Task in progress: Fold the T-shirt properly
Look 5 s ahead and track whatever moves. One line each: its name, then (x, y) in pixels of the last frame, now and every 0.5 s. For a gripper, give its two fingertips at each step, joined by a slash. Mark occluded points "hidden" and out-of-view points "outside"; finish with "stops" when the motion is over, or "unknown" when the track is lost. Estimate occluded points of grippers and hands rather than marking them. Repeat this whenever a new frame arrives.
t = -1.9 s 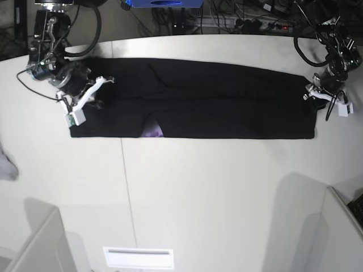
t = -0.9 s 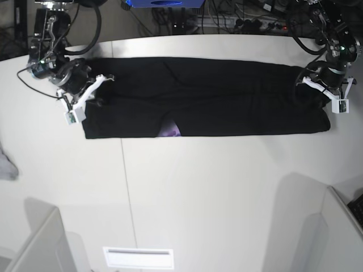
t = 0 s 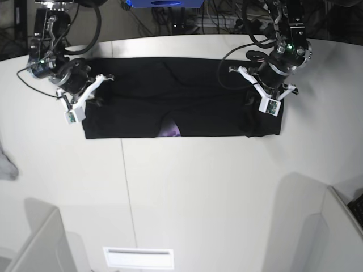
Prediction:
black T-shirt with sun print: (183, 97) (177, 97) stops
robot's left gripper: (244, 104)/(241, 103) (219, 101)/(216, 100) (218, 106)/(215, 105) (217, 105)/(215, 105) (211, 102)/(208, 101) (211, 102)/(208, 101) (217, 108)/(194, 100) (227, 112)/(213, 109) (313, 94)/(313, 94) (308, 80)/(308, 80) (294, 83)/(294, 83)
robot's right gripper: (107, 108)/(106, 108) (107, 108)/(106, 108) (106, 108)/(106, 108) (110, 109)/(109, 109) (110, 109)/(109, 109) (110, 109)/(109, 109) (110, 109)/(109, 109) (84, 108)/(84, 108) (87, 110)/(73, 107) (93, 110)/(82, 105) (106, 107)/(94, 104)

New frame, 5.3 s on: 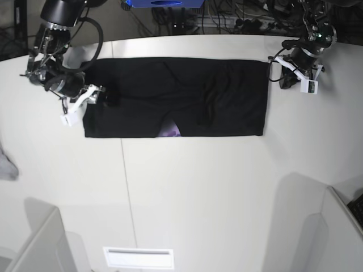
black T-shirt with sun print: (174, 97) (166, 104) (165, 108) (175, 108) (186, 108) (193, 107) (200, 106) (203, 106) (205, 106) (206, 105) (207, 104)
robot's left gripper: (281, 88)/(281, 88) (250, 99)/(250, 99) (232, 99)/(232, 99) (239, 102)/(239, 102) (241, 104)/(241, 104) (243, 101)/(243, 101) (243, 101)/(243, 101) (243, 100)/(243, 100) (243, 100)/(243, 100) (245, 91)/(245, 91) (295, 75)/(295, 75)
robot's right gripper: (114, 107)/(102, 104) (104, 110)/(103, 109) (107, 131)/(106, 131) (129, 136)/(128, 136) (153, 131)/(151, 131) (183, 120)/(181, 120) (193, 121)/(192, 122) (201, 124)/(199, 124) (214, 120)/(213, 120) (217, 121)/(215, 121) (230, 110)/(229, 111)

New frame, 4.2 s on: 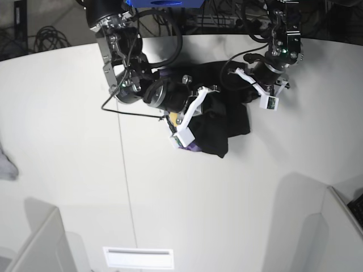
black T-shirt with sun print: (205, 105) (207, 104) (208, 103) (210, 102) (215, 100) (218, 99) stops
robot's left gripper: (243, 99)/(243, 99) (265, 83)/(265, 83) (304, 74)/(304, 74) (313, 73)/(313, 73) (313, 73)/(313, 73) (313, 70)/(313, 70) (303, 86)/(301, 86) (300, 91)/(276, 95) (270, 94)/(249, 98) (257, 102)/(239, 105) (246, 98)/(242, 99)
robot's right gripper: (221, 119)/(219, 119) (227, 110)/(225, 111) (232, 108)/(230, 108) (241, 106)/(227, 111) (257, 95)/(243, 103) (259, 101)/(246, 110) (178, 124)/(178, 124) (171, 114)/(171, 114) (171, 112)/(171, 112) (170, 112)/(169, 112) (167, 112)/(167, 112)

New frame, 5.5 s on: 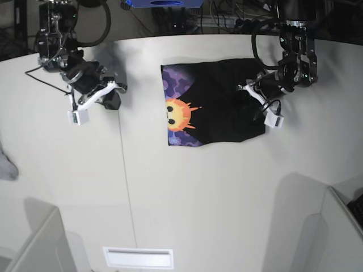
black T-shirt with sun print: (214, 102) (200, 104) (194, 101) (188, 95) (181, 95) (179, 96) stops
robot's left gripper: (237, 105)/(234, 105) (219, 115)/(216, 114) (209, 120)/(207, 117) (199, 121)/(198, 117) (179, 116)/(180, 112) (174, 116)/(174, 113) (173, 127)/(175, 114) (174, 173)/(172, 149) (204, 172)/(196, 158) (235, 126)/(235, 125) (249, 66)/(248, 66)
robot's right gripper: (117, 113)/(117, 113) (81, 99)/(81, 99) (76, 90)/(76, 90) (66, 84)/(66, 84) (61, 78)/(61, 78) (59, 82)/(59, 82) (62, 83)/(62, 82) (62, 83)/(62, 83) (57, 98)/(57, 98) (74, 75)/(74, 75) (75, 50)/(75, 50)

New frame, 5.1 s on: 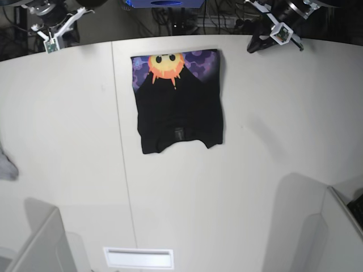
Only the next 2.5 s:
robot's left gripper: (250, 50)/(250, 49) (257, 12)/(257, 12) (235, 3)/(235, 3) (226, 7)/(226, 7) (239, 16)/(239, 16) unknown
robot's right gripper: (75, 45)/(75, 45) (86, 11)/(86, 11) outside outside outside unknown

